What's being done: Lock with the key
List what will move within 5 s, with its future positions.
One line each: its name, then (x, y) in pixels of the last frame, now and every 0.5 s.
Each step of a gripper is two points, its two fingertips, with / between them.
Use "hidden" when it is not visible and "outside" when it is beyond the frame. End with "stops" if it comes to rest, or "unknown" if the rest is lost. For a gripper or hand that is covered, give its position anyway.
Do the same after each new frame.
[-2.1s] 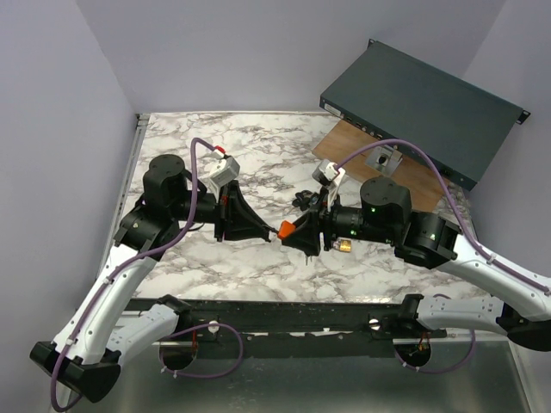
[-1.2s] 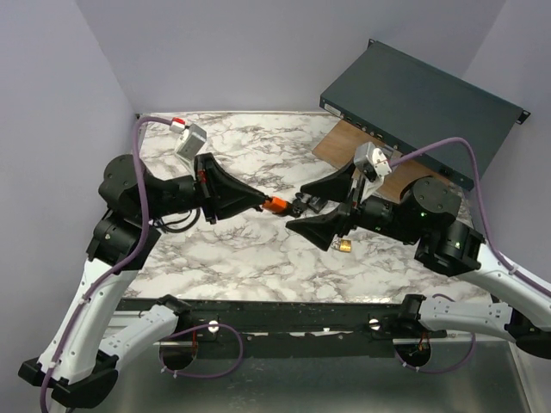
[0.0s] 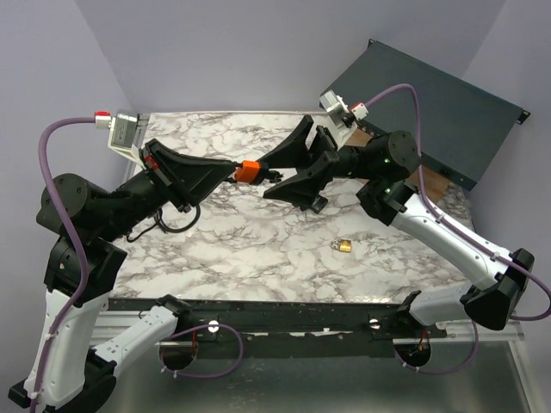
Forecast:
orange padlock: (248, 171) (248, 171) (249, 170) (250, 171) (258, 180) (266, 193) (269, 203) (272, 208) stops
black-headed keys on a ring: (274, 176) (273, 182) (272, 188) (276, 187) (286, 199) (294, 214) (299, 219) (305, 221) (304, 224) (300, 223) (300, 221)
robot's left gripper: (234, 162)/(235, 162) (235, 159)/(235, 159) (238, 159)/(238, 159) (238, 159)/(238, 159) (237, 172)/(242, 178) (243, 196)/(247, 205) (246, 199)/(250, 205) (249, 201)/(251, 206) (253, 206)/(253, 206) (255, 208)/(255, 208) (258, 210)/(258, 210)
robot's right gripper: (264, 191)/(255, 164) (263, 187)/(253, 166) (255, 186)/(247, 168) (250, 179)/(247, 171) (266, 188)/(263, 180) (270, 200)/(269, 193) (277, 211)/(275, 204) (278, 213)/(275, 206) (277, 215)/(274, 208) (273, 213)/(272, 206) (271, 213)/(270, 206)

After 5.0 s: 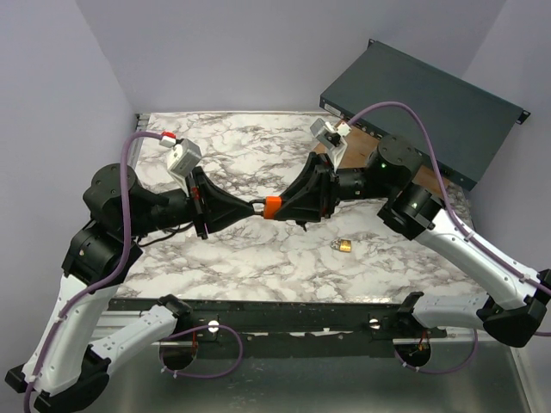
orange padlock: (269, 207) (271, 211) (266, 204) (261, 196) (253, 191) (243, 193) (245, 205) (248, 218) (250, 218) (253, 218) (255, 214)
black-headed keys on a ring: (300, 221) (302, 225) (295, 219) (287, 213) (275, 202) (262, 192) (266, 206) (271, 221) (273, 225) (277, 230) (283, 222)
robot's left gripper: (258, 210)/(258, 210) (262, 216)/(262, 216) (256, 197)/(258, 199) (253, 192)/(253, 192) (247, 186)/(248, 186) (237, 189)/(238, 189) (240, 207)/(240, 207) (241, 215)/(241, 216) (246, 212)/(247, 212) (248, 208)/(248, 209) (255, 208)/(255, 208)
robot's right gripper: (271, 213)/(270, 206) (270, 216)/(269, 209) (261, 207)/(262, 200) (259, 201)/(260, 195) (254, 210)/(261, 184) (278, 208)/(285, 175) (274, 217)/(276, 186) (277, 229)/(270, 204) (270, 223)/(266, 213) (272, 222)/(271, 222) (279, 224)/(279, 223)

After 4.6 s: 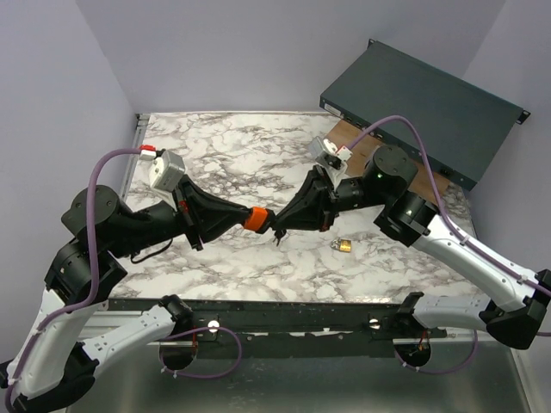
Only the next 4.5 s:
orange padlock: (254, 219) (255, 212) (257, 206) (258, 200) (272, 228) (280, 245) stops
black-headed keys on a ring: (278, 231) (284, 220) (290, 209) (296, 198) (291, 204) (287, 212) (280, 226) (273, 232) (269, 240) (264, 243)
robot's left gripper: (249, 208)/(249, 209) (256, 208)/(256, 208) (246, 190)/(246, 190) (255, 190)/(255, 190) (273, 227)/(274, 227) (277, 235)/(280, 234) (253, 230)/(267, 224) (228, 219)/(245, 213) (229, 218)/(248, 213) (231, 203)/(255, 201)
robot's right gripper: (273, 223)/(273, 222) (281, 223)/(281, 223) (288, 221)/(288, 220) (294, 193)/(294, 193) (289, 199)/(289, 199) (285, 207)/(286, 207) (278, 221)/(278, 221) (272, 231)/(272, 231) (267, 231)/(273, 230) (261, 222)/(284, 216)

